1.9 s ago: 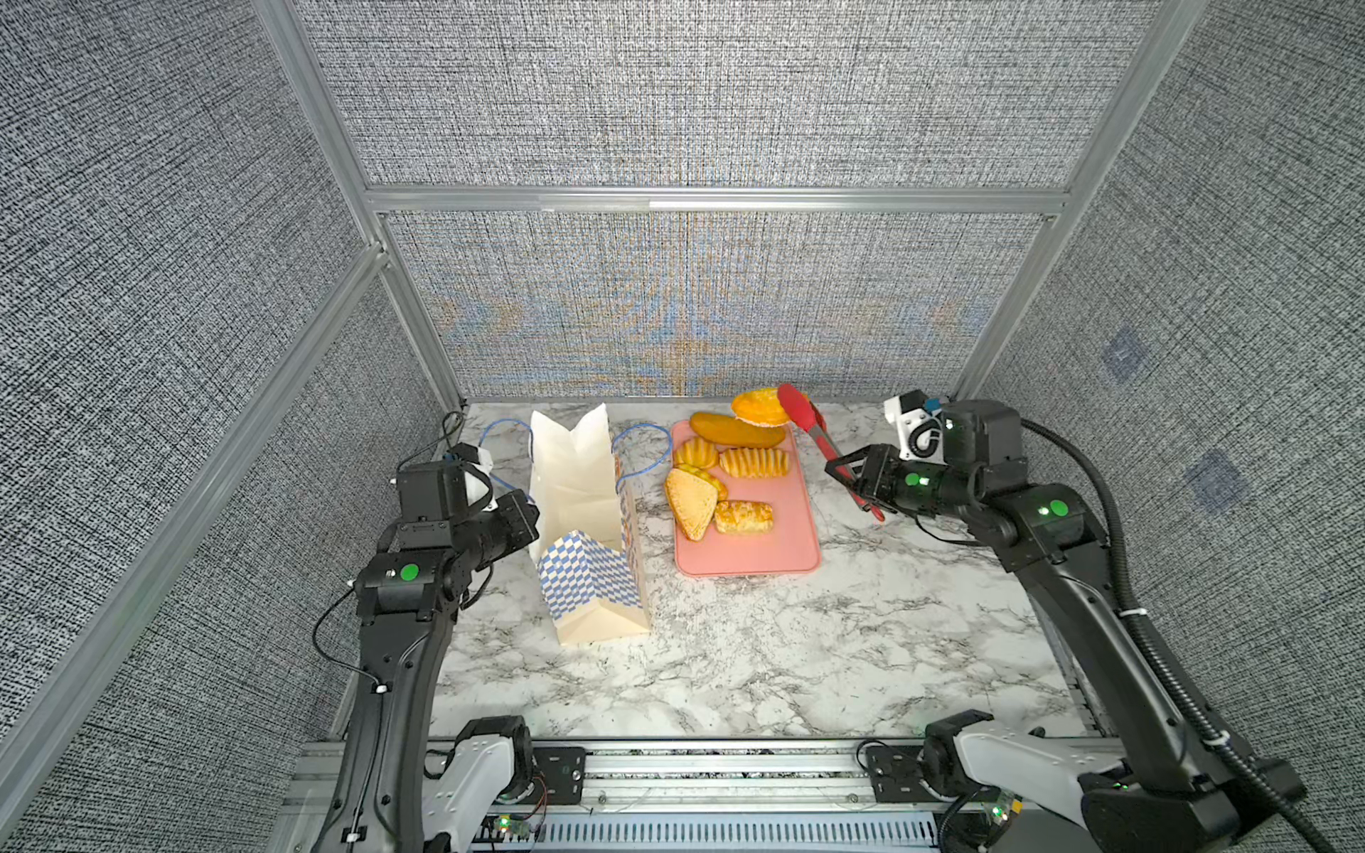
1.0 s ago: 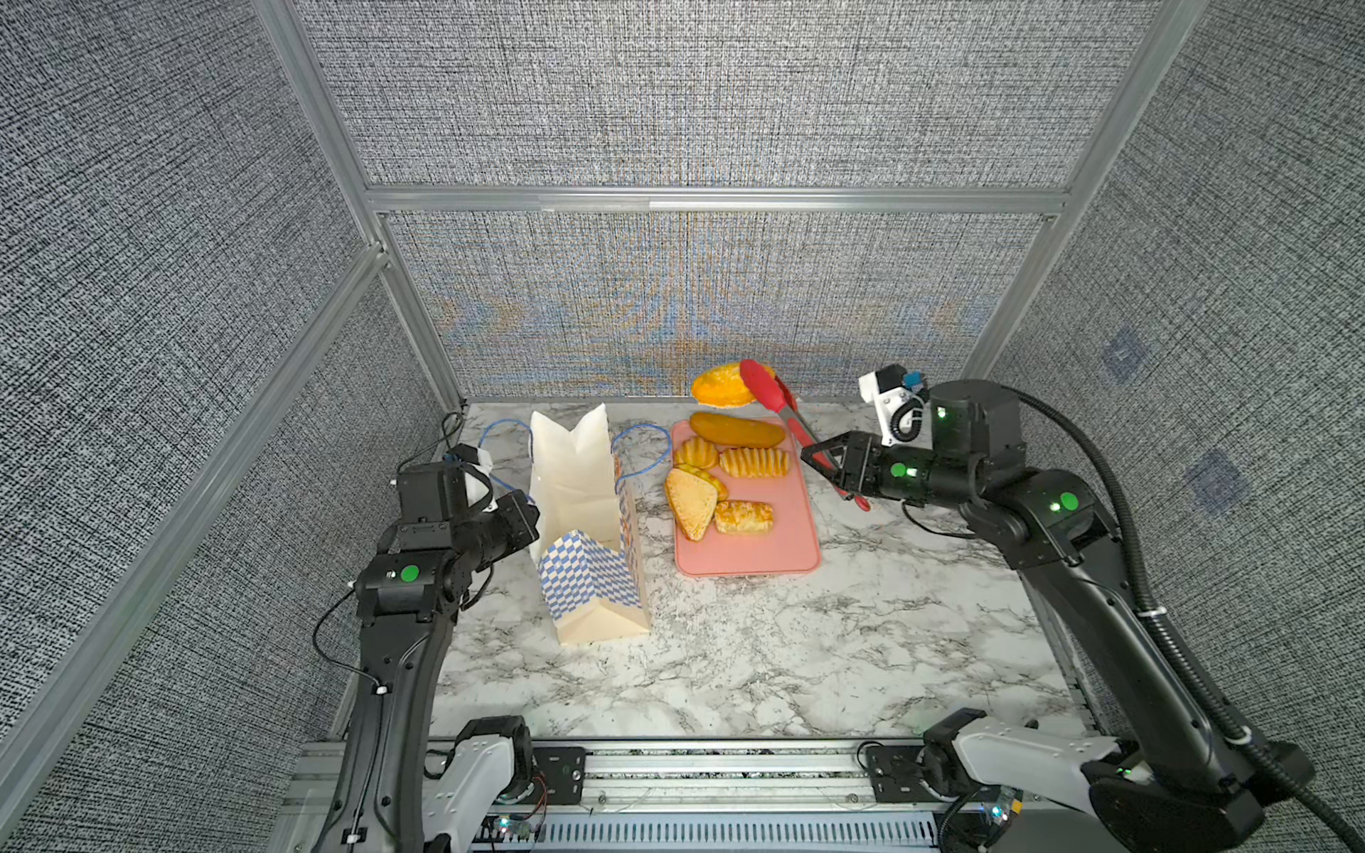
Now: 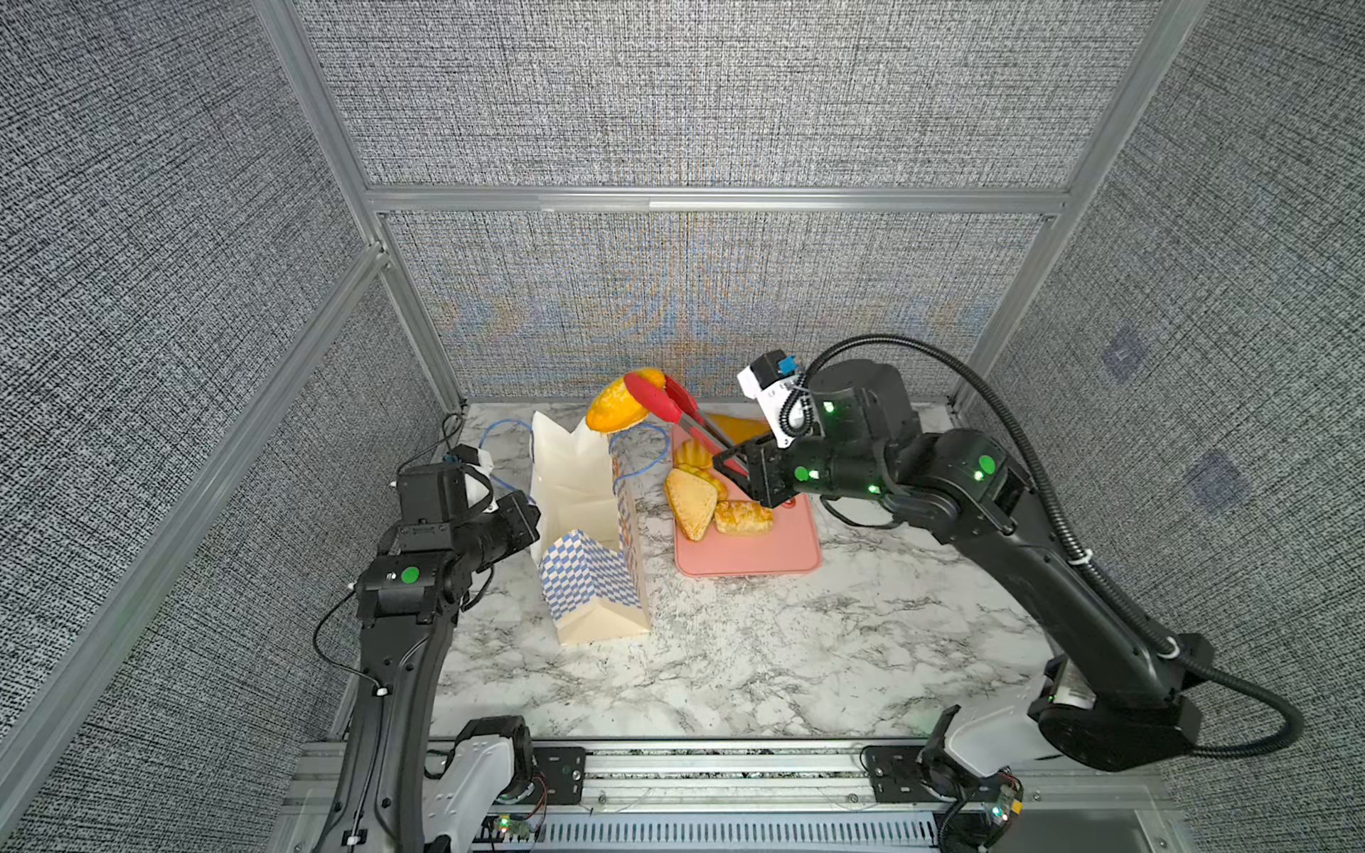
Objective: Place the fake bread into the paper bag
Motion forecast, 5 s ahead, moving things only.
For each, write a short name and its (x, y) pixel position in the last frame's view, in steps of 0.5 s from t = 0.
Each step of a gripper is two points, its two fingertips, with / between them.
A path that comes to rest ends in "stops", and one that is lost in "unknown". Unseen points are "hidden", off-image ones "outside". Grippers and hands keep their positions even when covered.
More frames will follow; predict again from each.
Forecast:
oval orange bread roll: (623, 401) (593, 431) (580, 452) (577, 473) (574, 493) (572, 514) stops
red tongs: (695, 429) (657, 448) (642, 463) (643, 460) (643, 457) (644, 454) (705, 453) (766, 451) (793, 461) (784, 490) (789, 519)
robot's right gripper: (715, 461)/(732, 454) (681, 477)/(698, 465) (661, 489)/(678, 476) (651, 491)/(669, 476) (648, 493)/(671, 474) (655, 484)/(679, 466) (698, 457)/(724, 442) (771, 451)/(798, 445) (792, 484)/(817, 482) (771, 502)/(795, 501) (784, 538)/(807, 539)

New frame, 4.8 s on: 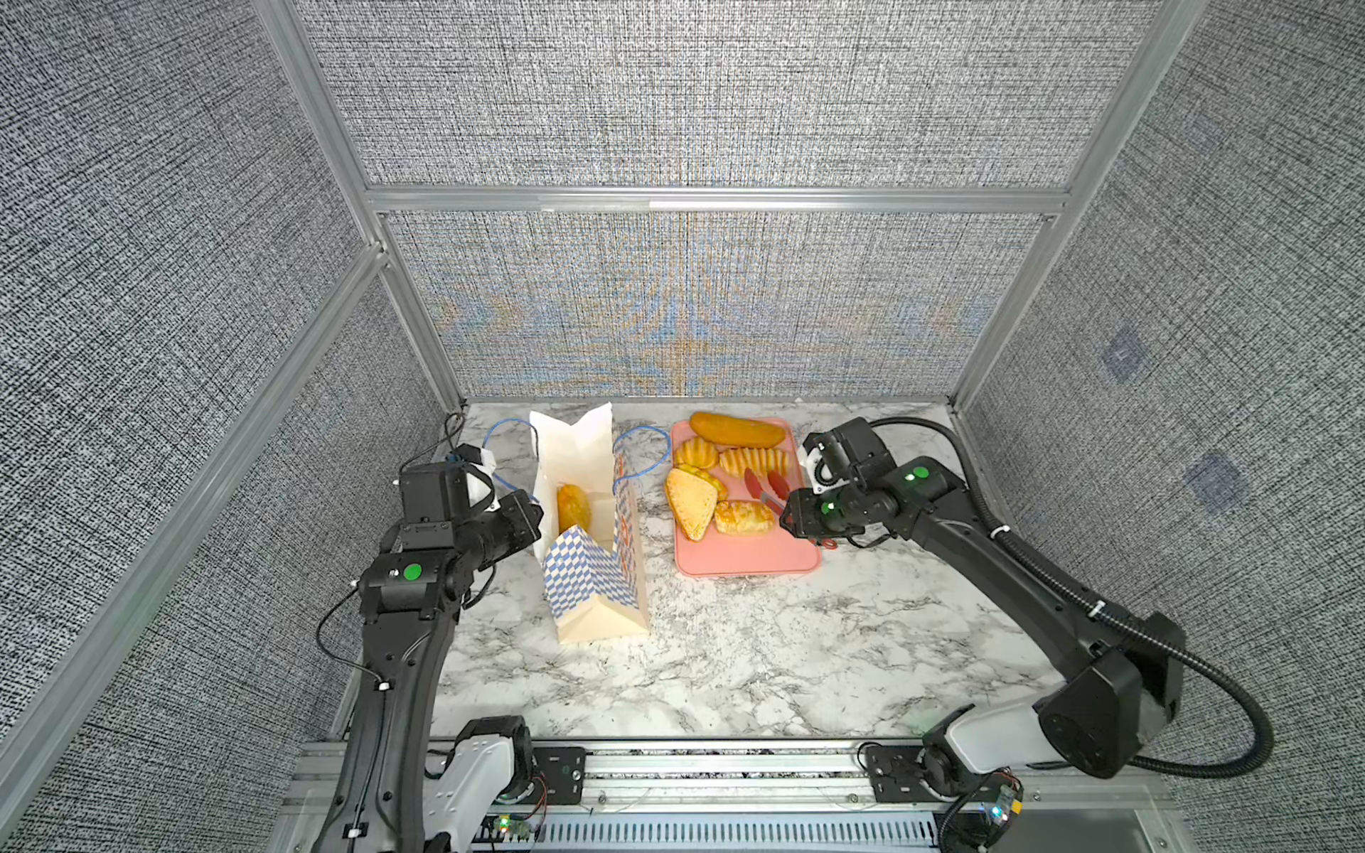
rectangular glazed pastry: (744, 516) (744, 516) (744, 515) (743, 507) (741, 502) (741, 497) (742, 495) (741, 495) (743, 497) (749, 497) (756, 488)
red tongs: (789, 508) (789, 536) (786, 552) (781, 534) (781, 515) (778, 506) (776, 502) (778, 504) (786, 509) (796, 514) (806, 508)
robot's right gripper: (781, 523)/(804, 522) (787, 556)/(810, 558) (777, 567)/(799, 571) (772, 548)/(794, 553) (774, 526)/(795, 530) (771, 517)/(792, 521) (771, 516)/(786, 519) (778, 519)/(791, 521) (786, 521)/(799, 524) (796, 529)/(809, 531) (806, 523)/(819, 525)

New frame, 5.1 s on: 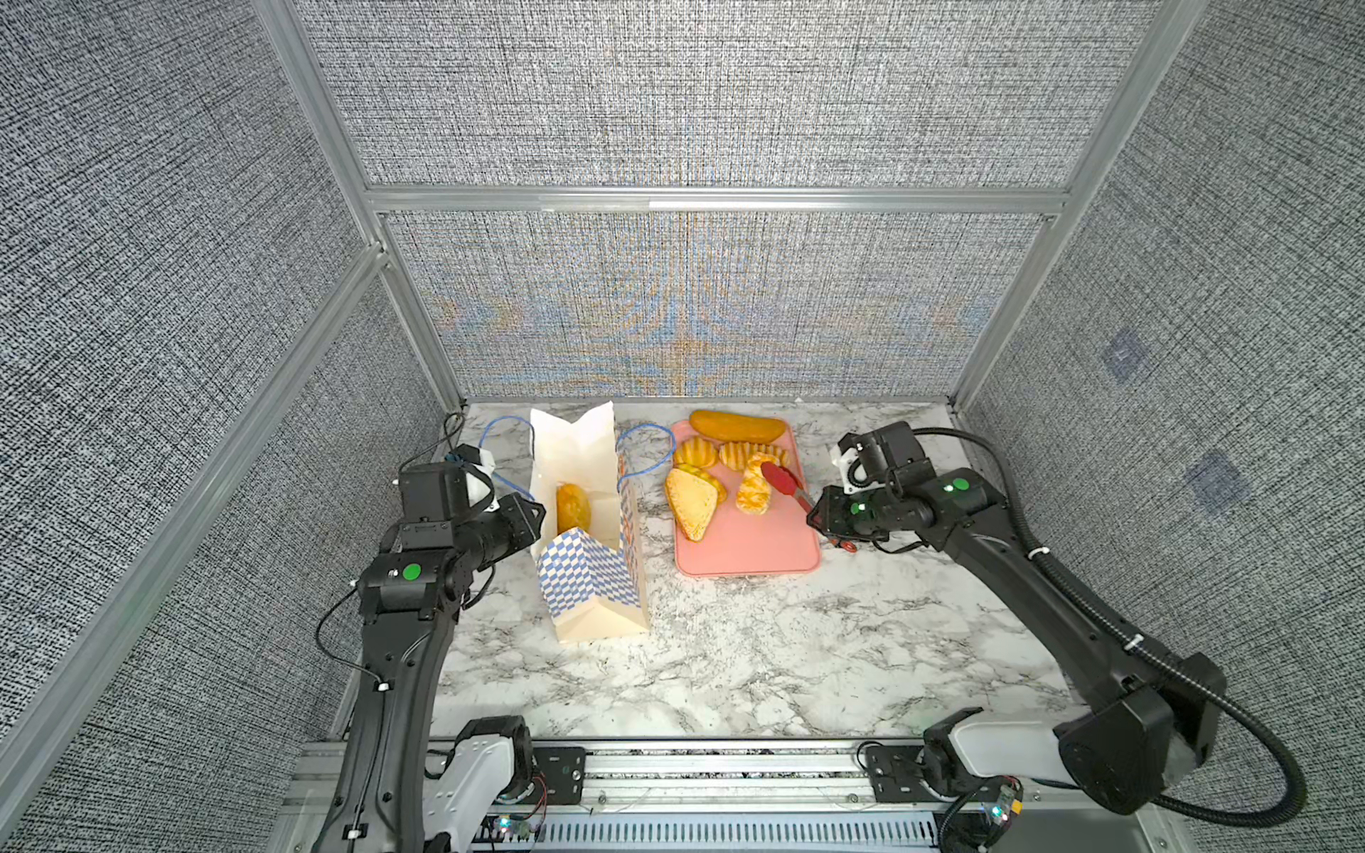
rectangular glazed pastry: (757, 484) (761, 463) (764, 437) (766, 412) (753, 388) (719, 380) (665, 384) (620, 406) (582, 431) (585, 459) (594, 462)
red tongs: (808, 505) (815, 490) (823, 473) (827, 452) (821, 433) (791, 426) (744, 424) (701, 438) (661, 454) (659, 476) (662, 476)
robot's right gripper: (808, 520)/(821, 522) (817, 506)/(829, 508) (824, 489)/(836, 491) (830, 470)/(842, 472) (825, 452)/(836, 454) (797, 446)/(808, 446) (751, 446)/(762, 445) (703, 460)/(714, 457) (672, 475)/(684, 471) (668, 495)/(680, 490) (666, 497)/(684, 489)

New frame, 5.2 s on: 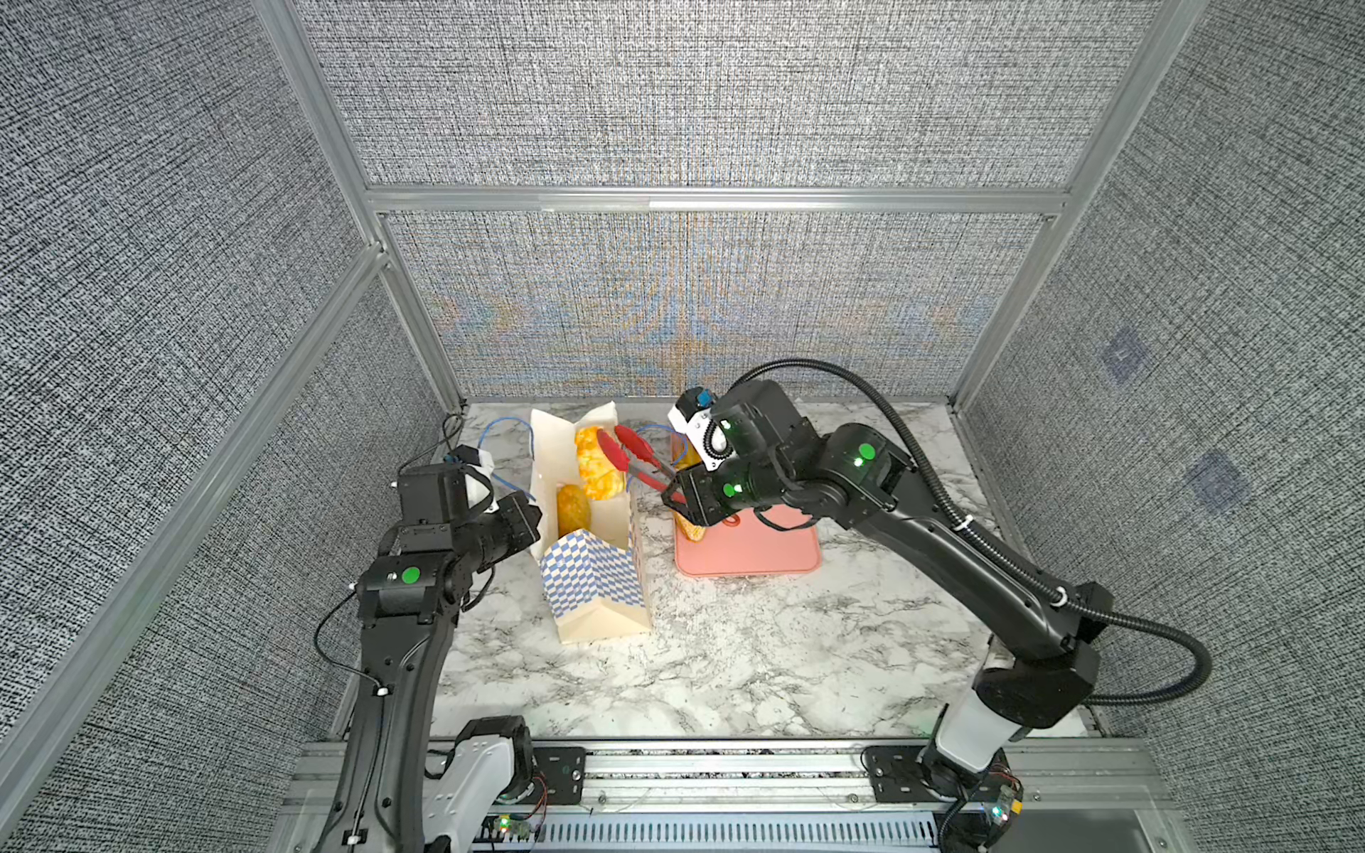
rectangular glazed pastry: (597, 463) (611, 522) stops
red tongs: (663, 476) (663, 464) (686, 446) (734, 439) (774, 456) (775, 487) (764, 512) (759, 525) (749, 527) (742, 527) (738, 527)
robot's right gripper: (664, 498)/(685, 488) (661, 490)/(685, 479) (684, 467)/(708, 456) (735, 458)/(759, 452) (773, 474)/(796, 475) (769, 506)/(789, 510) (759, 529)/(779, 534) (751, 537)/(770, 543) (742, 537)/(760, 544) (737, 539)/(754, 547) (731, 538)/(748, 547)

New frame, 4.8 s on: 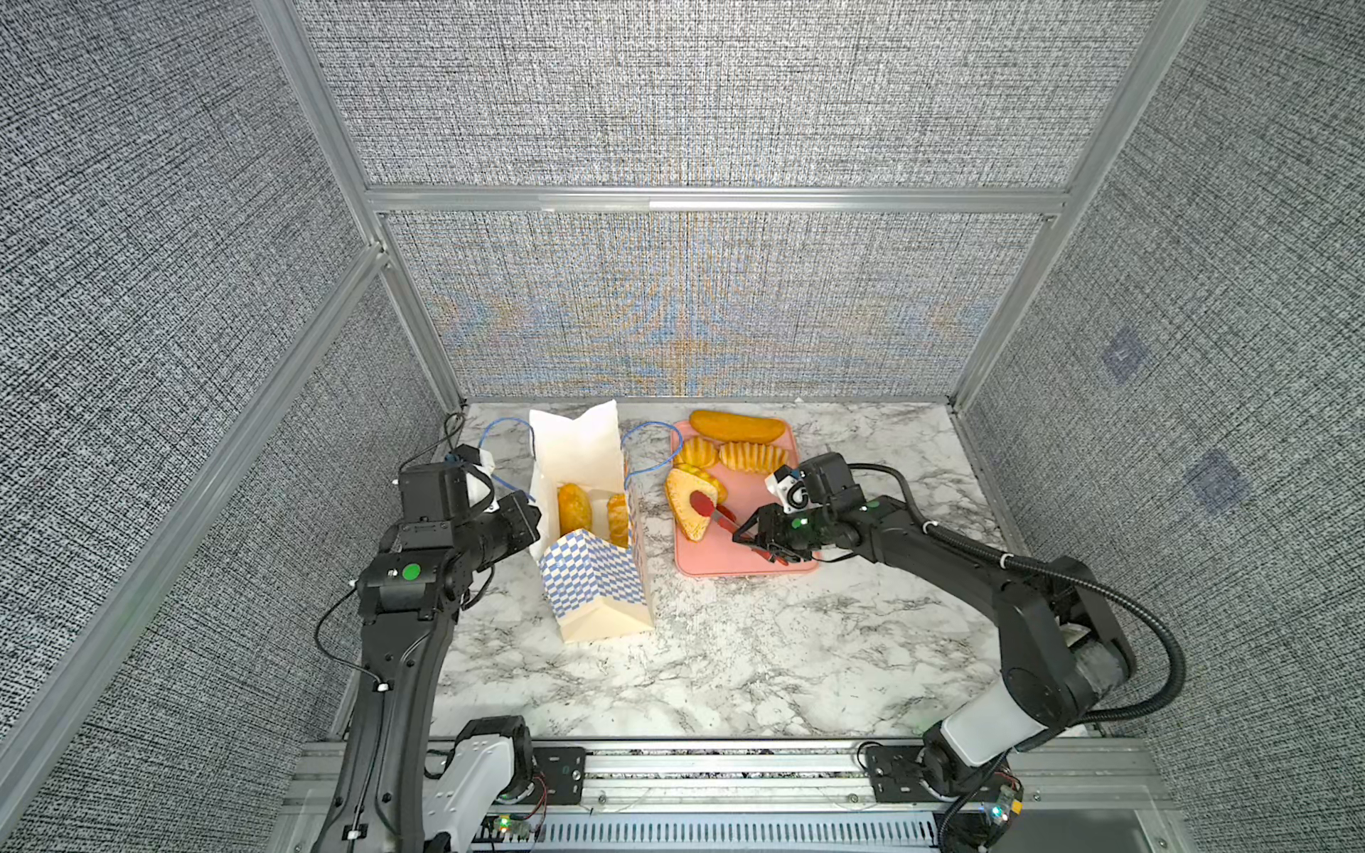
triangular bread slice: (691, 501) (691, 501) (694, 490) (708, 474) (719, 456) (725, 435) (734, 414) (728, 392) (703, 385) (650, 387) (617, 402)
red tongs: (738, 527) (738, 527) (749, 522) (765, 510) (776, 495) (785, 480) (796, 465) (797, 451) (777, 443) (736, 441) (708, 452)
robot's right gripper: (733, 538)/(750, 547) (734, 540)/(746, 547) (745, 538)/(754, 542) (763, 528)/(772, 532) (777, 510)/(787, 514) (788, 497)/(798, 500) (799, 483)/(810, 486) (802, 469)/(812, 471) (784, 463)/(794, 464) (746, 463)/(756, 462) (716, 475)/(728, 472)

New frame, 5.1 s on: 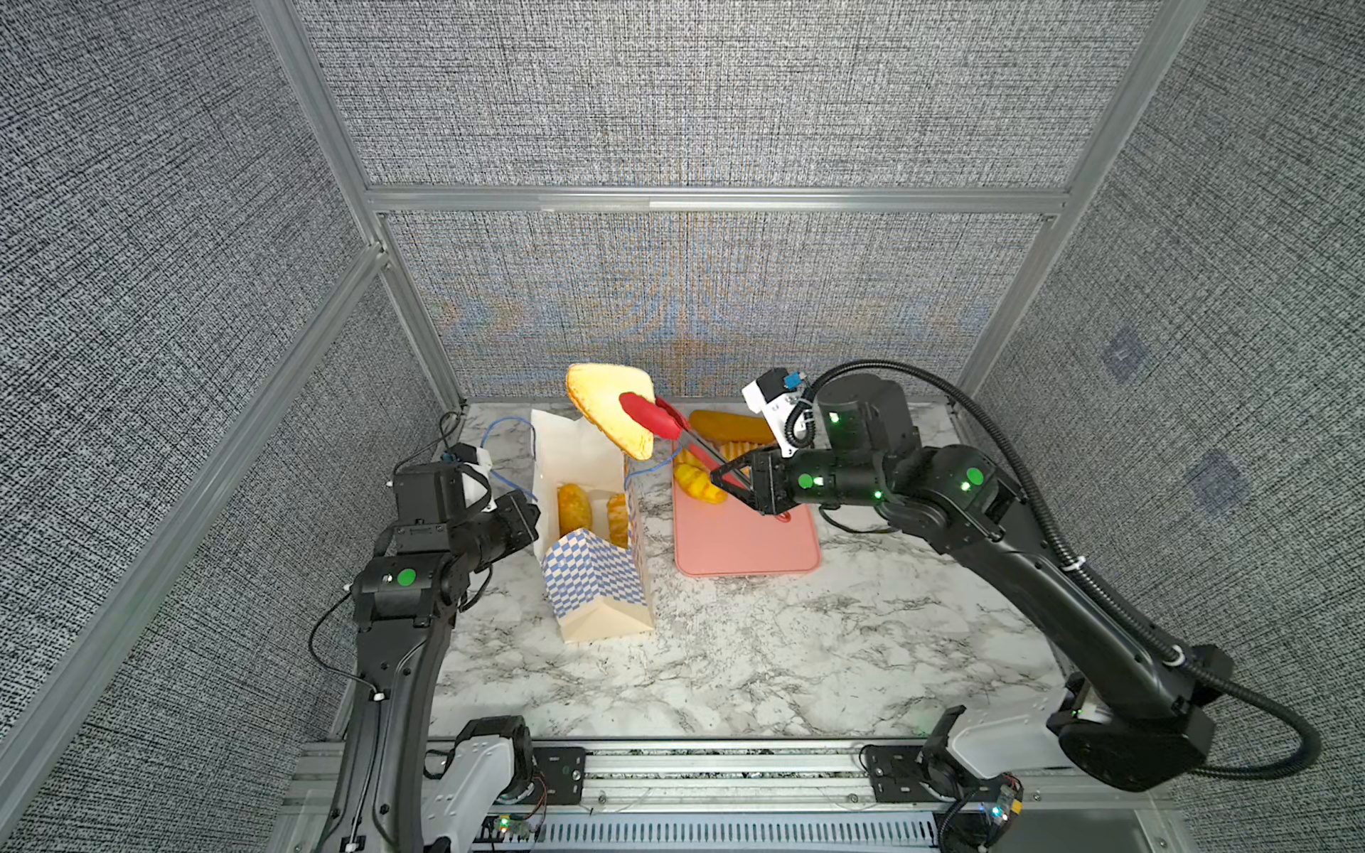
triangular bread slice: (612, 405) (589, 426) (583, 435) (586, 458) (591, 510) stops
red tongs: (704, 454) (678, 469) (670, 476) (670, 475) (672, 473) (681, 459) (749, 441) (785, 477) (767, 510) (751, 516) (740, 507)
robot's right gripper: (712, 477)/(724, 473) (688, 490)/(701, 485) (678, 497)/(693, 491) (675, 499)/(693, 492) (674, 501)/(696, 492) (681, 489)/(704, 479) (746, 464)/(771, 457) (783, 503)/(807, 495) (767, 535)/(788, 523) (756, 541)/(778, 527) (743, 531)/(766, 516)

